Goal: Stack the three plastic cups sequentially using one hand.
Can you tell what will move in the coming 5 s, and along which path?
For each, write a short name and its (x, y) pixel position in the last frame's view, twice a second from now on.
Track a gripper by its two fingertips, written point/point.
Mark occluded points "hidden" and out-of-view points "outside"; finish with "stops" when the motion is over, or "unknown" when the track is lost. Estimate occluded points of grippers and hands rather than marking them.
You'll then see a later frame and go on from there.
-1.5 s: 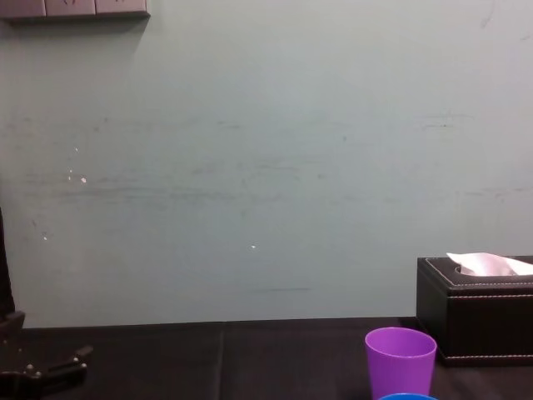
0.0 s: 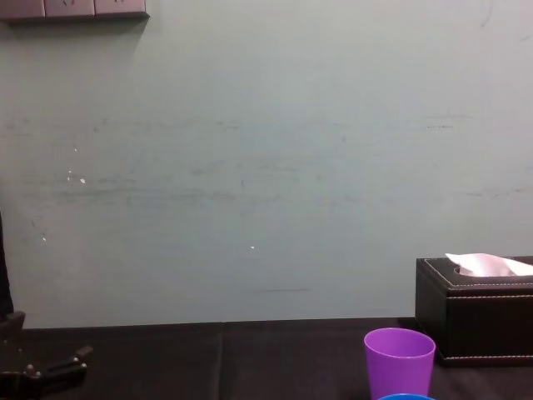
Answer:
yellow plastic cup: hidden (515, 345) (474, 282) (426, 271) (409, 285) (403, 301) (400, 318) (400, 341) (400, 363) stops
right gripper: outside outside (444, 271)/(481, 262) (395, 259)/(432, 253) (380, 274)/(415, 267) (374, 291)/(409, 282) (373, 303)/(410, 292) (386, 297)/(433, 282) (400, 291)/(456, 273) outside outside

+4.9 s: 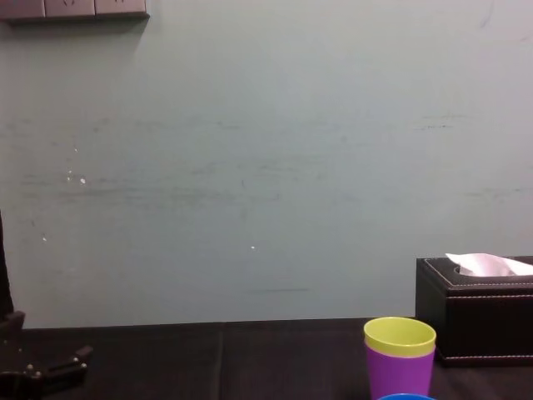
blue plastic cup: (407, 398) (407, 398) (407, 398) (407, 398) (407, 398) (407, 398) (407, 398) (407, 398) (405, 398) (413, 373) (415, 289)

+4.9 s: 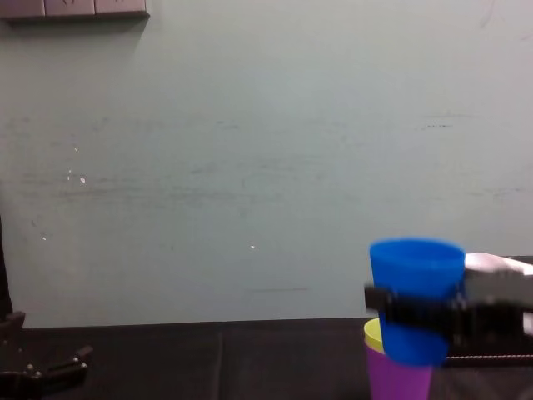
blue plastic cup: (416, 300) (411, 243) (404, 250) (404, 268) (404, 285) (403, 301) (401, 334) (401, 354) stops
right gripper: (368, 297)/(408, 285) (368, 237)/(405, 232) (364, 244)/(400, 239) (364, 263)/(400, 256) (364, 281)/(400, 272) (364, 297)/(399, 288) (361, 302)/(406, 288) (367, 297)/(420, 281) (418, 297)/(472, 280) (484, 318)/(531, 298) (495, 377)/(531, 353)

